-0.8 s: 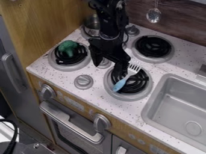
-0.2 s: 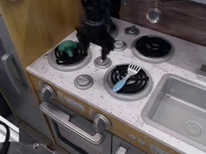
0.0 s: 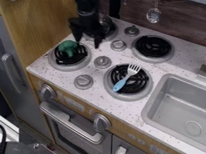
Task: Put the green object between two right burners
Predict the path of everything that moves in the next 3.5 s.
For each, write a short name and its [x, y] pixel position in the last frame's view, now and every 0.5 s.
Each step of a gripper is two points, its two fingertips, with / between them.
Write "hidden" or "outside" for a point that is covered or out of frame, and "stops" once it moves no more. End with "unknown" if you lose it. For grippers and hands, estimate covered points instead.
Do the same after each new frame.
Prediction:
green toy broccoli: [68, 48] [68, 48] [68, 48] [68, 48] [67, 49] [97, 44] [108, 52] [119, 49]
black robot gripper: [78, 42]/[96, 48] [68, 40]/[85, 48] [62, 41]/[78, 49] [60, 44]/[75, 53] [58, 48]/[71, 53] [88, 41]/[100, 47] [99, 49]/[110, 55] [103, 57]/[117, 66]

